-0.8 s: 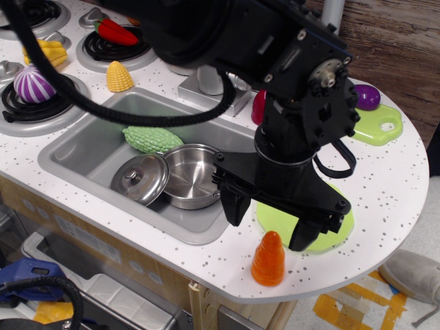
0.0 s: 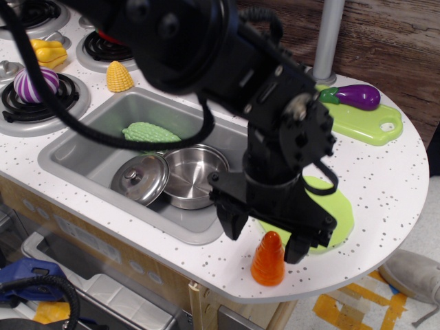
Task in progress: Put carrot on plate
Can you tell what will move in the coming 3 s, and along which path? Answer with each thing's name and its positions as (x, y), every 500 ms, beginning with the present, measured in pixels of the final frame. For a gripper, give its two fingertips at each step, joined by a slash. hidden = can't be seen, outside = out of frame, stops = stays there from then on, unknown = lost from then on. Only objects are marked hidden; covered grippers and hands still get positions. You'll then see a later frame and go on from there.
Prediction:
orange toy carrot: (269, 261) (264, 257) (264, 239) (285, 209) (309, 187) (311, 189) (311, 192)
black robot gripper: (233, 239)/(292, 263) (239, 250)/(280, 266) (243, 236)/(279, 250) (266, 206)/(302, 219) (289, 185)/(324, 197) (286, 184)/(329, 199) (282, 183)/(333, 200)

